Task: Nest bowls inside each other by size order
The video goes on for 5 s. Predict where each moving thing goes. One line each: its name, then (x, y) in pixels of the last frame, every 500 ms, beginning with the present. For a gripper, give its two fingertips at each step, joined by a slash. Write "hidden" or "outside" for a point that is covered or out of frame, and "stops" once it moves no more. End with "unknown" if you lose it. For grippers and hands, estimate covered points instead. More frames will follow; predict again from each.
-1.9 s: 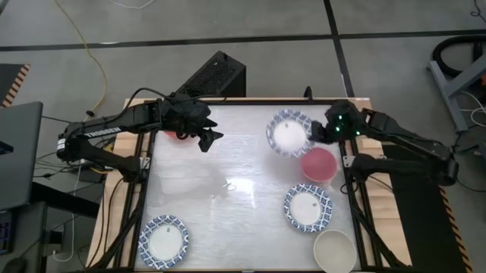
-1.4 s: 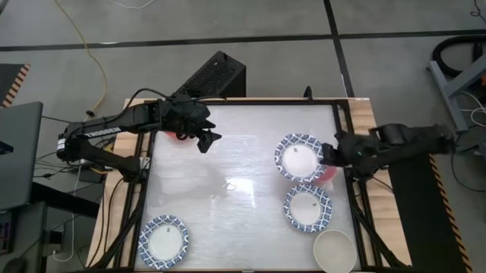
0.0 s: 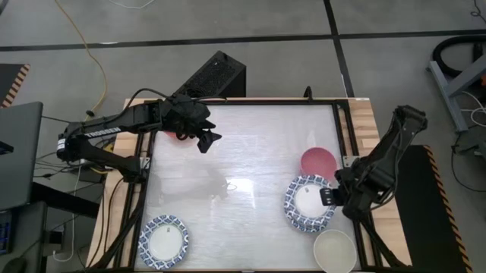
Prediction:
blue patterned paper plate: (310, 199) (309, 204) (308, 207) stops
robot's left gripper: (216, 126)/(221, 135) (216, 126)/(221, 135) (216, 126)/(222, 135) (217, 126)/(222, 135) (216, 125)/(222, 135) (217, 128)/(222, 137) (194, 168)/(192, 179) (177, 190)/(171, 202) (176, 202)/(172, 213) (180, 206)/(176, 218) (182, 208)/(177, 220)
robot's right gripper: (332, 203)/(332, 203) (330, 208)/(331, 208) (329, 210)/(330, 210) (326, 208)/(329, 208) (326, 208)/(333, 208) (323, 206)/(333, 205) (313, 203)/(321, 202) stops

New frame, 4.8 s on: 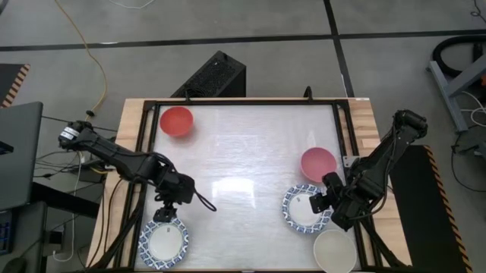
blue patterned paper plate: (163, 242) (163, 242) (163, 242) (166, 242) (173, 242) (179, 238) (201, 212) (220, 184) (226, 167) (230, 152) (237, 153)
robot's left gripper: (181, 206)/(176, 218) (179, 210)/(176, 222) (175, 215)/(170, 226) (173, 218)/(171, 224) (178, 222)/(178, 222) (178, 220)/(178, 220) (193, 197)/(193, 197) (207, 174)/(207, 174) (211, 158)/(211, 158) (212, 151)/(212, 151) (218, 151)/(218, 151)
robot's right gripper: (313, 203)/(320, 200) (313, 203)/(320, 200) (312, 204)/(319, 202) (312, 204)/(319, 202) (312, 204)/(319, 202) (309, 200)/(316, 198) (307, 198)/(314, 196) (294, 189)/(300, 187) (271, 167)/(277, 165) (264, 151)/(269, 149) (262, 149)/(267, 147)

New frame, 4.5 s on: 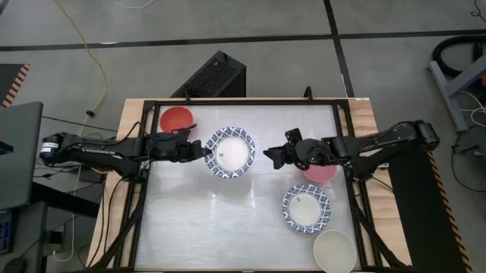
blue patterned paper plate: (230, 152) (237, 153) (242, 154) (241, 153) (241, 153) (260, 147) (282, 157) (299, 176) (303, 187) (305, 198) (310, 202)
robot's left gripper: (212, 151)/(212, 151) (218, 151)/(218, 151) (223, 147)/(223, 147) (223, 145)/(223, 145) (222, 143)/(226, 145) (222, 144)/(228, 147) stops
robot's right gripper: (264, 151)/(269, 149) (262, 149)/(267, 147) (254, 156)/(259, 153) (256, 154)/(256, 153) (257, 154)/(257, 154) (274, 145)/(274, 145) (299, 156)/(299, 156) (316, 177)/(316, 177) (323, 189)/(323, 189) (321, 196)/(321, 196) (327, 199)/(327, 199)

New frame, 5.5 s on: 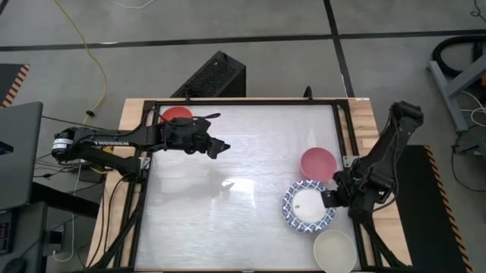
beige bowl: (335, 252) (335, 252) (335, 252) (335, 252) (335, 252) (335, 252) (335, 251) (336, 249) (338, 250) (337, 252) (326, 235)
robot's right gripper: (326, 203)/(326, 203) (324, 204)/(326, 204) (325, 207)/(330, 206) (326, 207)/(333, 206) (334, 215)/(341, 214) (345, 231)/(351, 226) (343, 238)/(348, 233) (349, 241)/(354, 235) (352, 243)/(352, 242) (352, 246)/(353, 245) (341, 227)/(341, 227)

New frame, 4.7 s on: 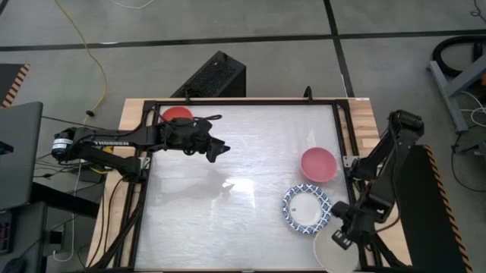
beige bowl: (336, 251) (320, 224) (313, 213) (309, 208) (310, 207) (310, 208) (309, 208) (309, 208) stops
robot's right gripper: (349, 242)/(350, 242) (334, 219)/(335, 219) (326, 202)/(326, 202) (323, 197)/(323, 197) (324, 199)/(324, 199) (323, 199)/(323, 199) (321, 201)/(322, 200) (322, 200)/(323, 200) (319, 201)/(320, 200) (311, 203)/(316, 199) (311, 197)/(318, 193)

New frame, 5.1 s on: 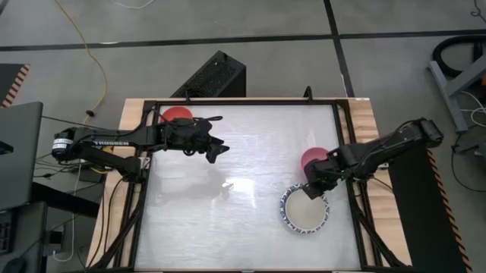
robot's right gripper: (312, 196)/(319, 192) (312, 180)/(320, 178) (310, 163)/(318, 161) (324, 152)/(333, 150) (327, 149)/(336, 147) (326, 150)/(334, 146) (322, 147)/(330, 142) (320, 151)/(327, 145) (319, 152)/(326, 146) (320, 157)/(327, 152) (323, 159)/(324, 158)

